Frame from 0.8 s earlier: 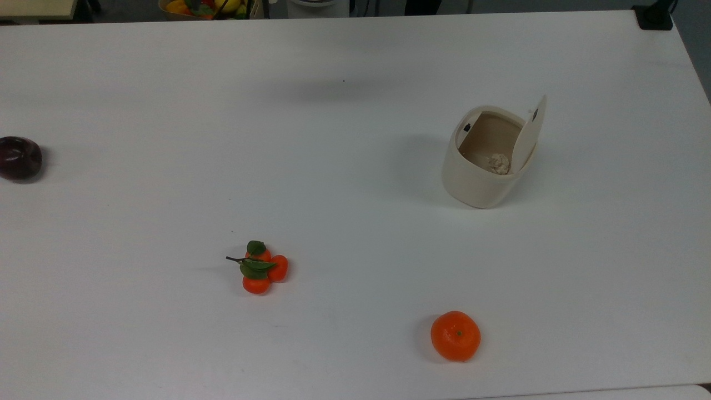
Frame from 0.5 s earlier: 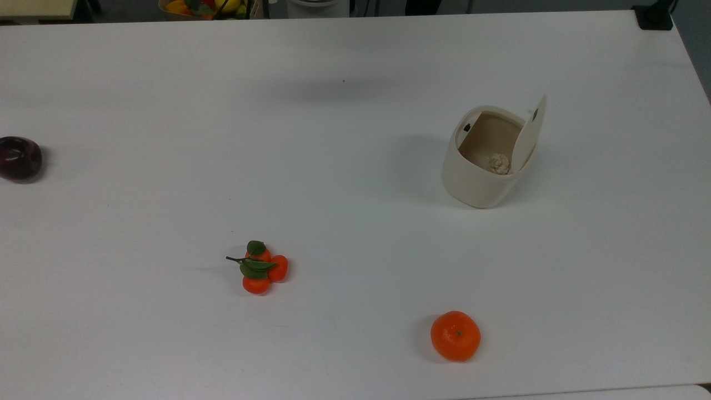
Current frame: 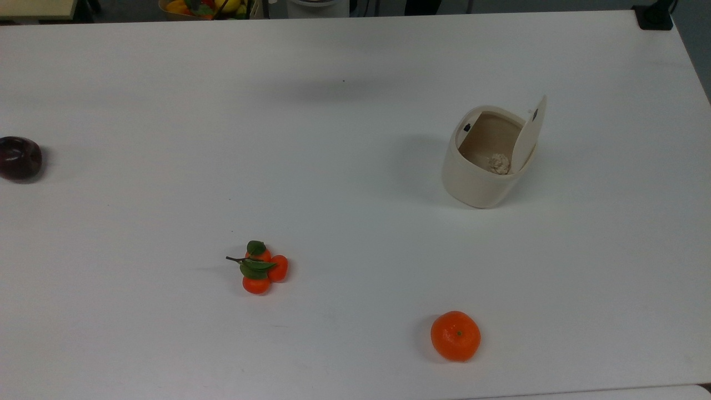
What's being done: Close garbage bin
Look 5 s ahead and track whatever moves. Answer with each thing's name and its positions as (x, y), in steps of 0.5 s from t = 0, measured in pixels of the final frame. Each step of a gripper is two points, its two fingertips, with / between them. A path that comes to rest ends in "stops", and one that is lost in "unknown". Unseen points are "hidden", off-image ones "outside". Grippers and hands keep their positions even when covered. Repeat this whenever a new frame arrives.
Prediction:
cream garbage bin lid: (529, 136) (529, 136) (529, 136) (529, 136) (529, 136) (529, 136) (529, 136) (529, 136) (528, 136) (522, 138) (509, 139)
gripper: (195, 4)/(260, 11) (197, 5)/(258, 12) (225, 15)/(232, 15) (228, 15)/(229, 15) (245, 31)/(246, 31) (370, 69)/(370, 69) (476, 112)/(476, 112) (550, 123)/(550, 122) (559, 123)/(560, 123) (541, 116)/(541, 115) (511, 119)/(512, 119)

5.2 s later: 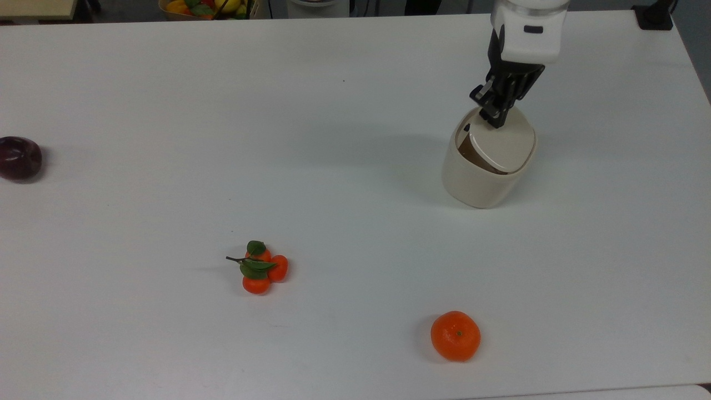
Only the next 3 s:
gripper: (497, 124)/(497, 124) (485, 135)/(485, 135) (485, 135)/(485, 135) (484, 135)/(485, 135) (420, 114)/(420, 114) (278, 43)/(280, 43) (225, 16)/(246, 18)

